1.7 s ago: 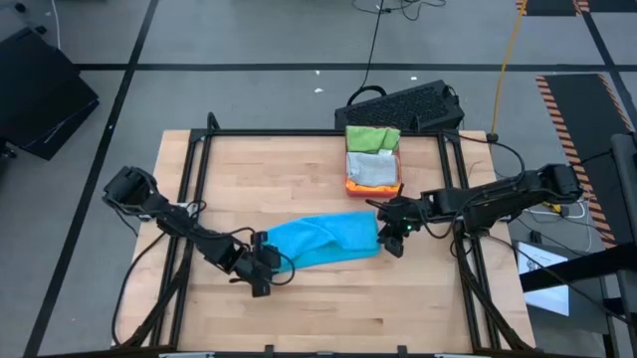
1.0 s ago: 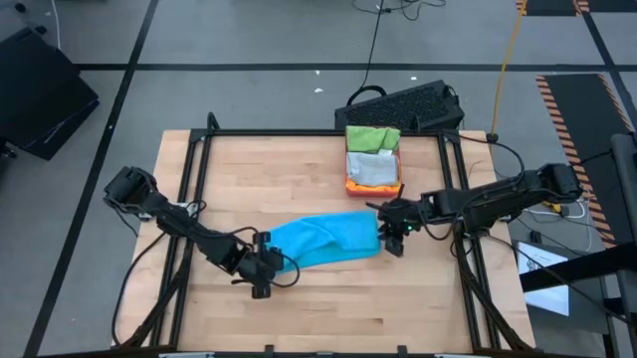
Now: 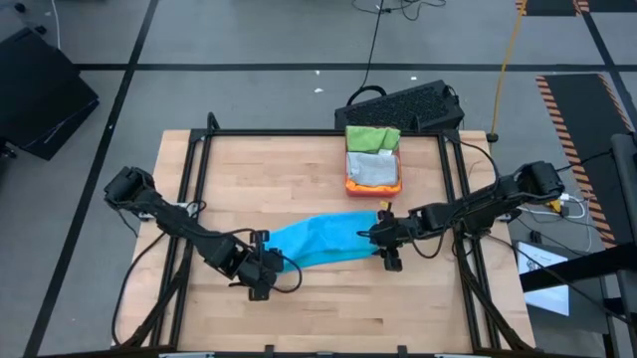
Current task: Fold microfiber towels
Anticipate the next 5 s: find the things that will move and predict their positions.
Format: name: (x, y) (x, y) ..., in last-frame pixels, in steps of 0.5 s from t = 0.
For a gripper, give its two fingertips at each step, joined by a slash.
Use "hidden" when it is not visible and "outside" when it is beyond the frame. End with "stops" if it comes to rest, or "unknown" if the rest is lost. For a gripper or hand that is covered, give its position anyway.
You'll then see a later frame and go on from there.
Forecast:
robot's left gripper: (276, 265)/(276, 265) (273, 268)/(273, 268) (266, 272)/(266, 273) (268, 274)/(268, 275) (275, 265)/(275, 265) (277, 257)/(277, 258) (277, 243)/(277, 243) (275, 235)/(275, 235) (271, 231)/(272, 231) (261, 225)/(261, 226) (260, 220)/(260, 220)
robot's right gripper: (371, 254)/(370, 243) (377, 253)/(376, 245) (377, 251)/(377, 250) (373, 251)/(373, 250) (343, 260)/(341, 248) (322, 267)/(320, 256) (326, 255)/(325, 247) (330, 254)/(329, 246) (337, 249)/(337, 247) (370, 245)/(369, 237) (381, 254)/(377, 244)

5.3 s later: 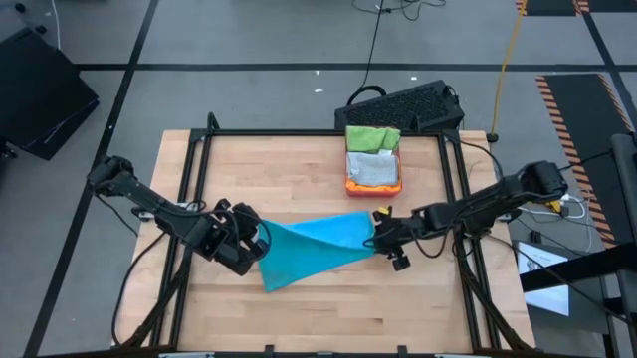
robot's left gripper: (260, 219)/(260, 219) (260, 219)/(260, 219) (260, 220)/(260, 220) (261, 225)/(261, 225) (269, 246)/(269, 247) (267, 256)/(267, 256) (267, 258)/(267, 258) (269, 270)/(269, 271) (269, 274)/(270, 277) (269, 274)/(274, 283) (268, 246)/(272, 250)
robot's right gripper: (374, 252)/(370, 242) (372, 251)/(367, 241) (367, 248)/(366, 245) (375, 238)/(375, 238) (380, 245)/(380, 245) (379, 241)/(379, 241) (380, 243)/(380, 243) (381, 248)/(381, 248) (380, 249)/(379, 247) (374, 252)/(373, 245) (363, 221)/(363, 215)

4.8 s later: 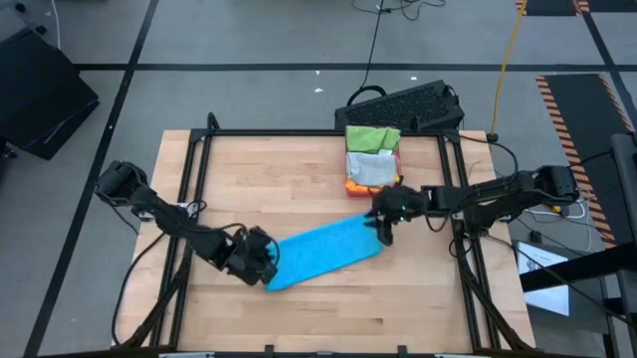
blue microfiber towel: (318, 252) (318, 252) (317, 253) (317, 254) (317, 253) (317, 252) (316, 253) (314, 256) (314, 260) (324, 265) (322, 264)
robot's left gripper: (270, 253)/(274, 258) (260, 250)/(263, 253) (261, 245)/(265, 248) (261, 245)/(267, 253) (266, 250)/(266, 251) (266, 248)/(266, 249) (262, 250)/(265, 254) (259, 251)/(263, 254) (284, 265)/(287, 268) (284, 260)/(287, 263) (283, 259)/(286, 262)
robot's right gripper: (363, 225)/(364, 218) (362, 226)/(362, 222) (364, 229)/(364, 228) (367, 227)/(367, 226) (363, 230)/(364, 229) (359, 230)/(359, 229) (357, 230)/(357, 229) (350, 247)/(350, 246) (353, 252)/(353, 252) (360, 278)/(360, 278) (359, 275)/(359, 275)

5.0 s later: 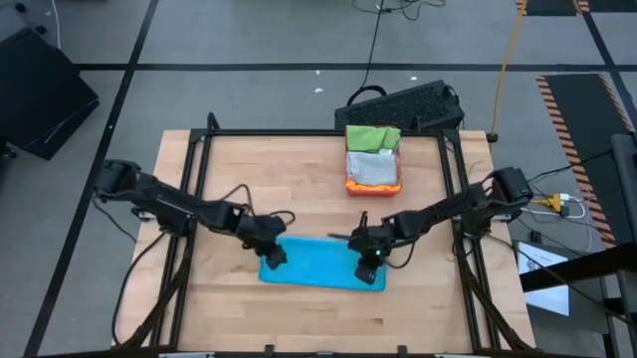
robot's left gripper: (283, 259)/(286, 262) (260, 270)/(265, 270) (247, 274)/(259, 271) (260, 277)/(268, 274) (262, 271)/(263, 271) (259, 257)/(260, 258) (260, 255)/(260, 255) (260, 255)/(261, 255) (261, 254)/(261, 254) (257, 254)/(260, 256) (246, 270)/(258, 275)
robot's right gripper: (359, 275)/(359, 275) (329, 239)/(329, 238) (325, 234)/(326, 233) (324, 226)/(324, 225) (305, 227)/(305, 226) (288, 228)/(289, 220) (271, 222)/(272, 214) (267, 227)/(267, 219) (268, 239)/(267, 233) (268, 237)/(268, 237) (269, 227)/(269, 227)

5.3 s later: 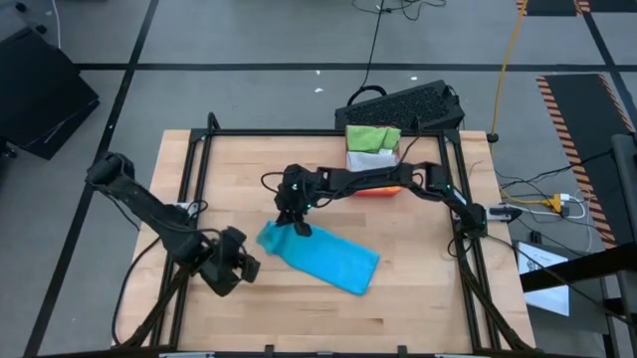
blue microfiber towel: (320, 256) (321, 252) (322, 248) (322, 245) (322, 245) (322, 245) (322, 245) (322, 245) (326, 246) (326, 227) (322, 236)
robot's left gripper: (247, 257)/(260, 264) (255, 230)/(269, 243) (261, 214)/(278, 231) (264, 212)/(280, 228) (246, 214)/(260, 231) (258, 210)/(270, 227) (265, 211)/(277, 228) (272, 214)/(277, 223) (286, 222)/(286, 222) (292, 218)/(292, 218) (298, 243)/(298, 243)
robot's right gripper: (276, 225)/(276, 225) (280, 218)/(280, 218) (282, 206)/(282, 206) (282, 207)/(282, 207) (284, 209)/(284, 209) (284, 209)/(284, 209) (284, 209)/(284, 209) (284, 209)/(284, 209) (289, 208)/(289, 208) (310, 200)/(310, 200) (338, 223)/(338, 223)

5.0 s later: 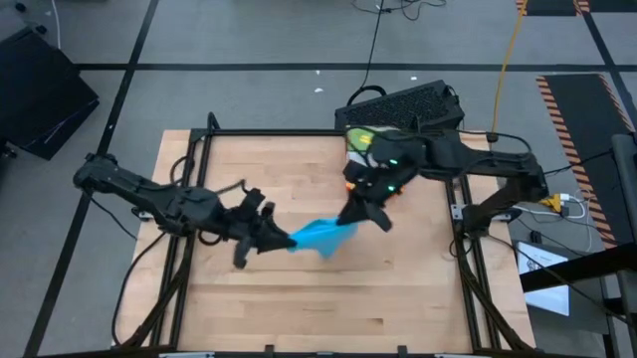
blue microfiber towel: (322, 236) (350, 266) (337, 267) (330, 262) (333, 248) (335, 234) (336, 222) (336, 222) (337, 229) (342, 234) (347, 238)
robot's left gripper: (298, 243)/(298, 243) (305, 231)/(305, 231) (313, 251)/(313, 251) (315, 250)/(315, 250) (330, 206)/(330, 207) (325, 217)/(325, 217) (317, 200)/(317, 201) (317, 190)/(317, 191) (326, 240)/(326, 240) (325, 267)/(325, 267) (323, 207)/(323, 207)
robot's right gripper: (338, 223)/(338, 223) (341, 236)/(341, 236) (342, 260)/(342, 259) (345, 249)/(345, 249) (340, 218)/(340, 218) (348, 214)/(348, 214) (343, 197)/(343, 197) (343, 187)/(343, 187) (351, 212)/(351, 212) (364, 262)/(364, 262) (351, 204)/(351, 204)

